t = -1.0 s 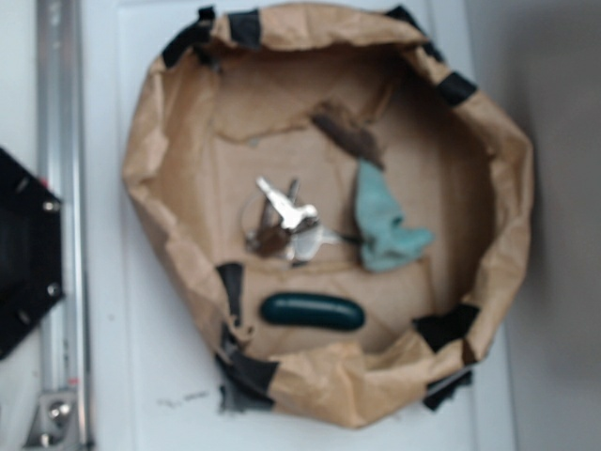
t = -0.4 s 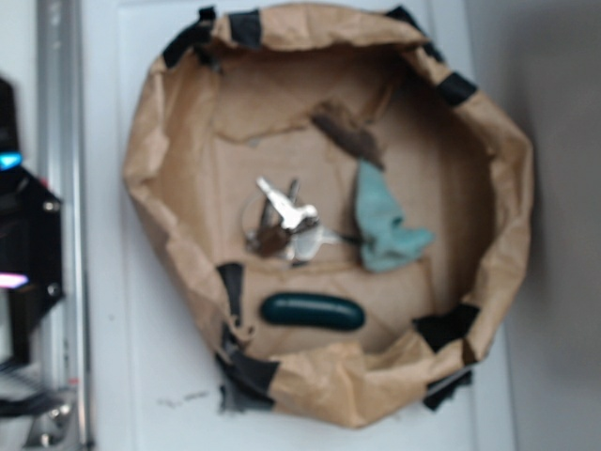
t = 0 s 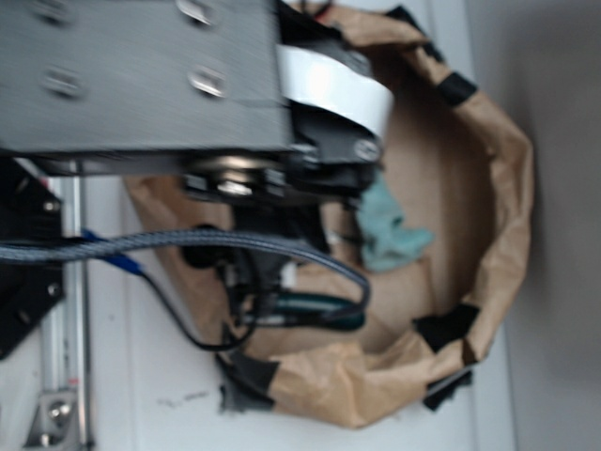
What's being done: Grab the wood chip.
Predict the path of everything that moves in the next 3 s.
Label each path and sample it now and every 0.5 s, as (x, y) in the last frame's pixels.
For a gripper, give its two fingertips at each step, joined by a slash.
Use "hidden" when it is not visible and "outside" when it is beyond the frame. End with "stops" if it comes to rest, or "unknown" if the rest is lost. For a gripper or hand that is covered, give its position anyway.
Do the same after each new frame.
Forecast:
black robot gripper: (268, 117)/(268, 216) (307, 121)/(289, 199) (362, 99)/(329, 169) (365, 101)/(338, 163) (368, 105)/(345, 159) (370, 110)/(352, 157) (373, 115)/(358, 154)

